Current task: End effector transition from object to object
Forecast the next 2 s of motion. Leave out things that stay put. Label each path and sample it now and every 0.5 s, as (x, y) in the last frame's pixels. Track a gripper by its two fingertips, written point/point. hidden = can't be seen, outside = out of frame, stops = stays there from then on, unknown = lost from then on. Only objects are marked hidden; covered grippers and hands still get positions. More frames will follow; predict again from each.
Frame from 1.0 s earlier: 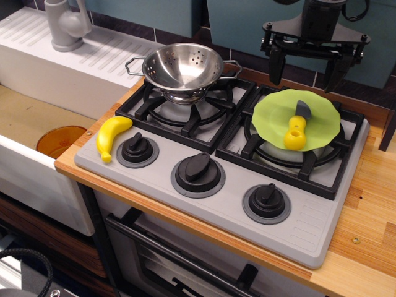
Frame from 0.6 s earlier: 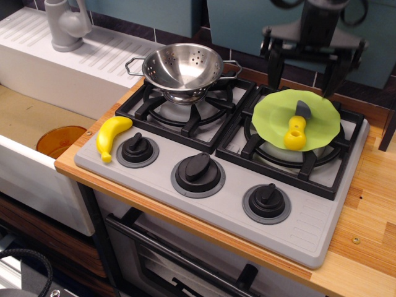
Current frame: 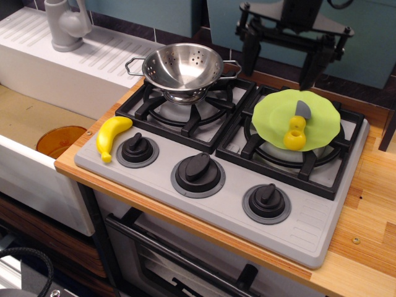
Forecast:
black robot gripper: (247, 75)/(303, 90) (181, 56)/(234, 71) (149, 51)/(194, 68) (113, 77)/(154, 94) (81, 111)/(121, 126)

